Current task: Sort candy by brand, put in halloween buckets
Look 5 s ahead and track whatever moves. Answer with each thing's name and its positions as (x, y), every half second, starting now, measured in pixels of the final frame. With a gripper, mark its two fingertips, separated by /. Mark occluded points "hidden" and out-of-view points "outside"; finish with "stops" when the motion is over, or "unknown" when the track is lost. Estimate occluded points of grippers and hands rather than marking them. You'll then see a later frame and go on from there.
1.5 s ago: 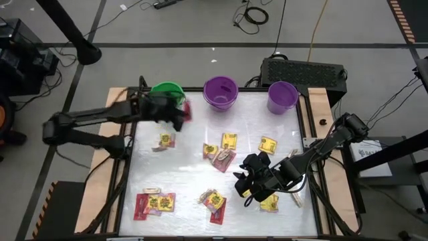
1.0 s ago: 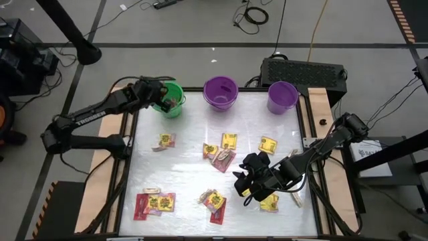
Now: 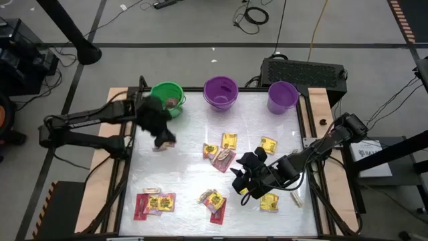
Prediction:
red candy packet: (141, 207) (141, 207) (141, 207) hidden hidden hidden hidden (136, 208) (135, 208) (139, 207) (161, 182)
robot's left gripper: (175, 140)/(176, 143) (160, 184)/(159, 189) (147, 205)/(146, 210) (143, 201)/(142, 207) (144, 199)/(143, 210) (144, 198)/(143, 200) (143, 202)/(143, 202) (142, 194)/(141, 201) (143, 192)/(140, 204) (144, 202)/(144, 203) (165, 179)/(165, 179)
robot's right gripper: (230, 168)/(236, 161) (223, 172)/(228, 165) (222, 178)/(226, 171) (222, 179)/(226, 172) (223, 181)/(227, 173) (223, 181)/(227, 173) (222, 180)/(226, 173) (223, 181)/(227, 174) (223, 181)/(227, 174) (223, 180)/(227, 173) (222, 178)/(226, 171)

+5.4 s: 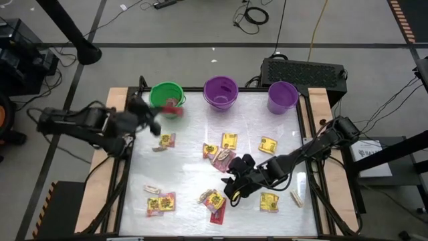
red candy packet: (171, 110) (170, 99) (167, 99) (165, 102) (163, 105) stops
red candy packet: (218, 211) (218, 211) (218, 211) (218, 211) (218, 211) (218, 211) (220, 210) (222, 208) (226, 207) stops
robot's left gripper: (163, 106)/(163, 106) (160, 92)/(160, 92) (158, 90)/(163, 92) (180, 112)/(185, 116) (196, 169)/(193, 178) (200, 172)/(196, 181) (199, 171)/(196, 179) (198, 170)/(195, 179) (201, 167)/(199, 175) (208, 165)/(207, 174) (209, 166)/(207, 174)
robot's right gripper: (222, 179)/(226, 172) (222, 187)/(226, 180) (230, 200)/(232, 192) (228, 185)/(233, 178) (226, 180)/(231, 174) (225, 217)/(224, 207) (219, 222)/(217, 213) (225, 215)/(224, 210) (228, 208)/(228, 208) (231, 199)/(231, 199) (232, 205)/(233, 196)

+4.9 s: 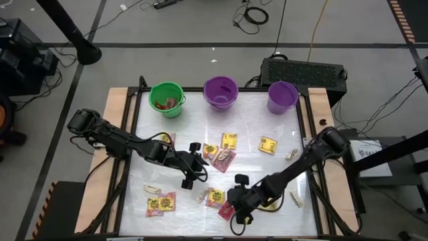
red candy packet: (229, 208) (231, 205) (233, 201) (217, 190) (214, 188) (213, 187) (211, 181) (203, 161) (180, 114) (171, 94) (172, 98)
robot's left gripper: (209, 166)/(207, 174) (208, 165)/(206, 174) (209, 168)/(208, 176) (215, 171)/(216, 175) (214, 179)/(215, 183) (217, 183)/(218, 187) (217, 184)/(217, 184) (205, 160)/(205, 160) (182, 111)/(182, 112) (170, 92)/(171, 92) (169, 90)/(172, 93)
robot's right gripper: (231, 205)/(231, 198) (237, 204)/(238, 194) (241, 197)/(241, 196) (225, 186)/(225, 186) (224, 184)/(224, 184) (223, 181)/(223, 181) (222, 182)/(223, 180) (229, 188)/(230, 180) (224, 186)/(226, 178) stops

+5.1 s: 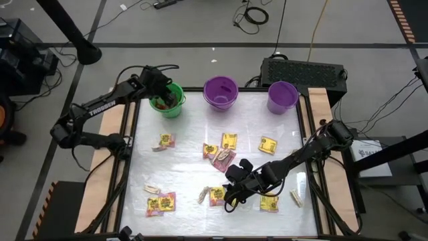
pinkish red candy packet: (224, 160) (224, 160) (224, 160) (224, 160) (227, 159) (223, 159) (201, 130) (179, 101) (164, 95) (164, 93) (167, 96)
robot's left gripper: (167, 89)/(171, 92) (192, 117)/(192, 122) (210, 155)/(208, 162) (221, 164)/(219, 171) (222, 165)/(221, 170) (219, 166)/(219, 166) (221, 140)/(221, 140) (178, 100)/(178, 100) (160, 92)/(160, 92) (160, 93)/(161, 94) (163, 99)/(169, 101)
robot's right gripper: (224, 185)/(227, 178) (224, 185)/(227, 178) (225, 185)/(228, 178) (224, 186)/(228, 179) (226, 190)/(229, 183) (226, 190)/(229, 183) (226, 188)/(229, 181) (223, 179)/(226, 173) (219, 170)/(225, 165) (236, 137)/(241, 132) (238, 133)/(240, 126)

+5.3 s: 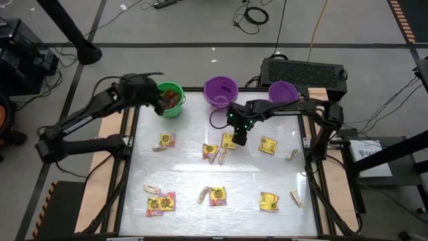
yellow candy packet: (229, 141) (228, 141) (218, 136) (210, 107) (218, 86) (221, 98) stops
robot's left gripper: (164, 92)/(169, 97) (170, 97)/(173, 102) (171, 102)/(173, 108) (169, 113)/(171, 118) (158, 117)/(162, 122) (159, 117)/(162, 122) (159, 116)/(162, 122) (163, 114)/(165, 121) (169, 116)/(170, 122) (170, 114)/(171, 121) (176, 108)/(178, 114)
robot's right gripper: (237, 135)/(239, 129) (230, 140)/(233, 135) (222, 131)/(223, 131) (215, 94)/(215, 94) (225, 82)/(226, 81) (224, 83)/(228, 80) (211, 130)/(212, 126) (247, 177)/(249, 172) (268, 191)/(271, 186) (269, 199)/(272, 194) (270, 194)/(270, 194)

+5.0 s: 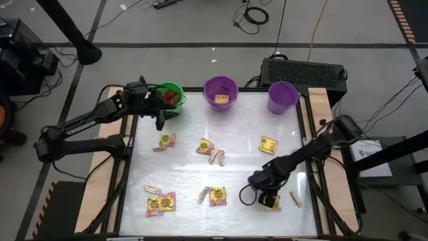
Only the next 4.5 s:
yellow candy packet: (272, 202) (239, 142) (221, 86) (222, 85) (221, 97) stops
yellow candy packet: (268, 145) (268, 145) (268, 145) (268, 145) (268, 145) (268, 145) (268, 145) (268, 145) (267, 145) (252, 134)
robot's left gripper: (176, 108)/(178, 114) (182, 107)/(184, 113) (184, 114)/(186, 119) (160, 127)/(165, 132) (154, 127)/(159, 132) (159, 122)/(163, 128) (165, 117)/(169, 123) stops
robot's right gripper: (270, 194)/(270, 194) (236, 141)/(236, 141) (228, 87)/(228, 87) (228, 85)/(228, 85) (227, 86)/(229, 85) (213, 111)/(214, 108) (256, 138)/(258, 135) (260, 140)/(267, 134) (259, 142)/(264, 139) (248, 132)/(248, 132)

